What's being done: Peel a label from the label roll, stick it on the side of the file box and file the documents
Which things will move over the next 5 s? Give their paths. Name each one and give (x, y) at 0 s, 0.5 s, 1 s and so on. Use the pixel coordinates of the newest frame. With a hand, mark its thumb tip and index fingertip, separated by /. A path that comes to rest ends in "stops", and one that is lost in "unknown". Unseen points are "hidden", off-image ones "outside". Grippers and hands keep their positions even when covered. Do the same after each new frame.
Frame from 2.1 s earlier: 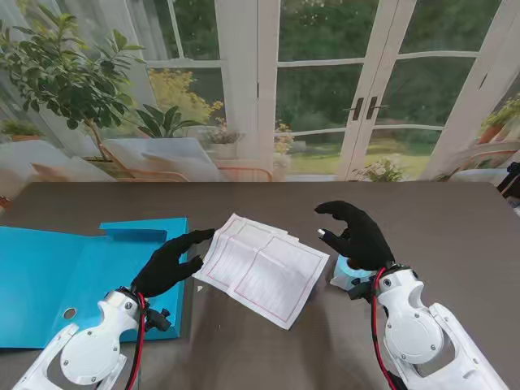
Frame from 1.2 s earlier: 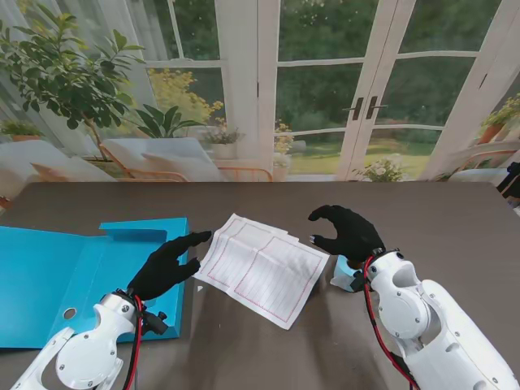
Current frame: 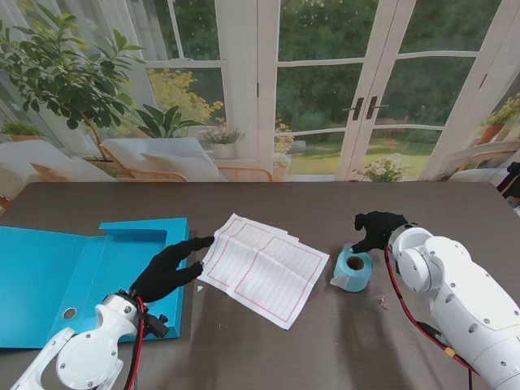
light blue label roll: (353, 270) (353, 270) (353, 270) (353, 271) (352, 272) (349, 268) (339, 254) (324, 236) (305, 239) (295, 240) (295, 241)
small white label: (340, 281) (340, 281) (340, 281) (339, 282) (338, 283) (334, 277) (322, 260) (309, 243) (289, 247) (279, 249) (279, 251)
left hand: (201, 265)/(214, 239) (201, 265)/(214, 240) (201, 265)/(214, 240) (201, 265)/(214, 240) (201, 266)/(214, 241) (203, 266)/(216, 242) (212, 264)/(228, 241) (231, 260)/(254, 237) (247, 254)/(269, 227) (258, 252)/(279, 227) (263, 251)/(279, 229)
right hand: (353, 249)/(357, 227) (350, 262)/(360, 233) (350, 263)/(359, 238) (350, 264)/(356, 241) (349, 265)/(354, 245) (347, 262)/(351, 244) (341, 248)/(346, 231) (331, 230)/(335, 212) (312, 233)/(316, 213) (302, 234)/(307, 214) (301, 236)/(306, 215)

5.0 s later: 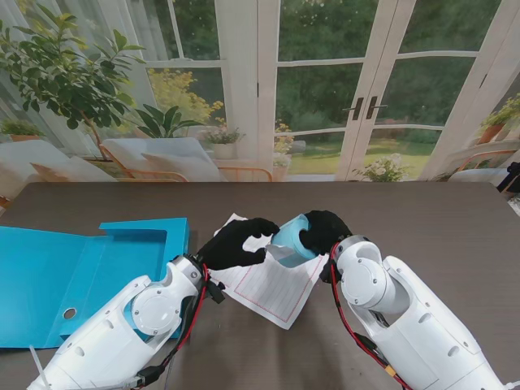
light blue label roll: (295, 241) (296, 241) (296, 241) (299, 238) (300, 237) (300, 236) (298, 235) (297, 235) (297, 236) (305, 237) (323, 237)
small white label: (279, 251) (280, 252) (281, 252) (283, 249) (283, 247) (283, 246) (277, 244) (275, 244) (269, 247) (260, 250) (245, 254)
left hand: (263, 251)/(279, 229) (266, 255)/(279, 231) (268, 257)/(279, 233) (271, 259)/(280, 234) (272, 256)/(280, 237) (274, 253)/(280, 238) (274, 251)/(277, 239) (272, 248)/(274, 239) (268, 251)/(272, 242) (259, 254)/(263, 245) (244, 258)/(247, 249)
right hand: (301, 236)/(306, 215) (302, 236)/(307, 216) (302, 235)/(308, 217) (304, 233)/(310, 215) (305, 231)/(312, 214) (305, 231)/(312, 214) (304, 231)/(313, 214) (304, 231)/(313, 214) (304, 233)/(314, 215) (312, 234)/(321, 215) (327, 236)/(335, 214)

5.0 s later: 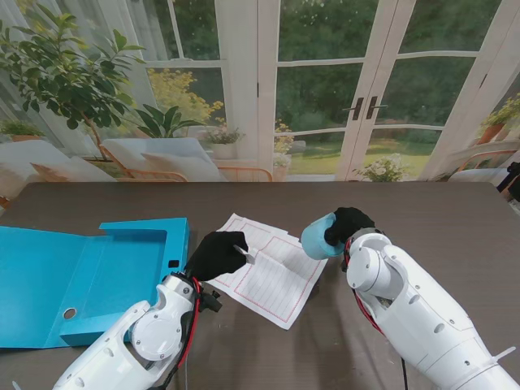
light blue label roll: (323, 237) (340, 244) (352, 256) stops
small white label: (245, 254) (236, 260) (236, 263) (235, 265) (235, 268) (241, 262) (246, 258) (250, 254) (252, 253) stops
left hand: (244, 258)/(247, 249) (236, 263)/(239, 254) (235, 266)/(238, 257) (233, 268)/(237, 259) (234, 269)/(237, 260) (240, 263)/(244, 254) (244, 258)/(247, 249) (245, 253)/(248, 245) stops
right hand: (327, 236)/(335, 214) (341, 241)/(348, 219) (351, 252)/(357, 228) (351, 252)/(355, 232) (352, 249)/(358, 227) (330, 229)/(333, 213) (302, 239)/(306, 219) (271, 257)/(278, 232) (256, 265)/(264, 243) (253, 260)/(259, 251) (252, 257)/(256, 248)

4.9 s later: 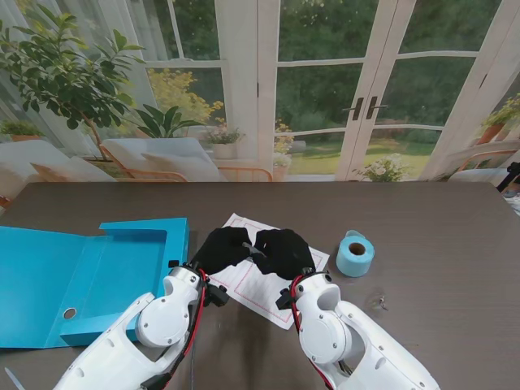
small white label: (253, 251) (253, 252) (254, 254) (266, 254) (274, 248) (275, 246) (274, 248) (274, 249) (275, 249) (270, 251) (259, 256)
blue file box: (88, 281) (88, 281) (88, 281) (88, 281) (88, 281) (88, 281) (88, 281) (88, 281) (88, 282) (85, 286) (98, 288)
left hand: (249, 253)/(251, 245) (249, 253)/(251, 245) (246, 253)/(254, 243) (212, 241)/(220, 227) (175, 243)/(170, 231) (170, 245)/(158, 260) (171, 247)/(159, 261) (175, 248)/(164, 262) (175, 249)/(166, 262) (167, 262)/(159, 273) (167, 265)/(159, 277)
right hand: (252, 257)/(256, 248) (251, 259)/(254, 249) (251, 262)/(253, 248) (263, 259)/(267, 248) (272, 252)/(276, 241) (274, 250)/(278, 239) (272, 252)/(276, 241) (272, 253)/(276, 241) (272, 253)/(276, 241) (267, 256)/(271, 244) (256, 261)/(260, 249)

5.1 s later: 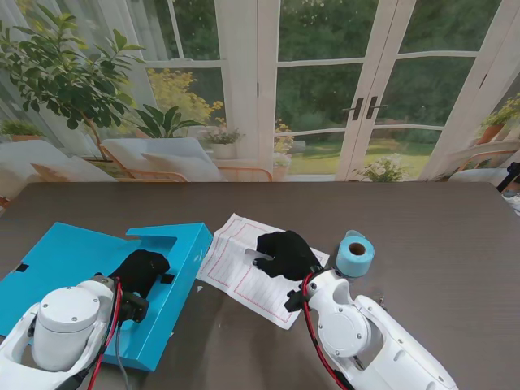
small white label: (257, 257) (240, 256) (226, 254) (221, 250) (221, 246) (223, 242) (225, 240) (223, 242) (223, 242) (220, 243) (219, 248)
blue file box: (101, 288) (120, 285) (126, 285) stops
left hand: (167, 266)/(159, 277) (178, 260)/(170, 274) stops
right hand: (254, 262)/(258, 249) (239, 260)/(242, 248) (225, 258)/(228, 246) (220, 253)/(224, 241) (220, 248)/(225, 236) (222, 244)/(228, 233) (223, 242)/(230, 231) (222, 244)/(228, 233) (221, 244)/(227, 233) (218, 245)/(225, 235) (218, 251)/(225, 238)

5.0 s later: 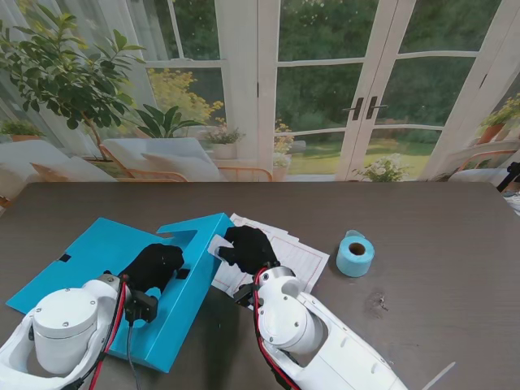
small white label: (219, 248) (219, 248) (218, 249) (218, 249) (220, 250) (219, 251) (219, 253) (218, 255) (215, 258) (212, 260) (212, 263)
blue file box: (128, 285) (128, 286) (127, 287) (126, 287) (122, 292) (116, 297) (114, 299) (112, 305) (110, 312) stops
left hand: (182, 260)/(174, 274) (182, 261)/(173, 275) (181, 262)/(173, 276) (181, 263)/(173, 276) (180, 264)/(172, 278) (179, 265)/(171, 280) (178, 265)/(171, 281) (178, 266)/(171, 284) stops
right hand: (218, 251)/(225, 238) (216, 251)/(223, 238) (214, 252)/(222, 239) (214, 253)/(220, 240) (214, 253)/(221, 240) (213, 254)/(220, 241) (213, 255)/(220, 242) (211, 259)/(219, 246) (208, 265)/(216, 249) (207, 270)/(214, 253) (206, 272)/(212, 257)

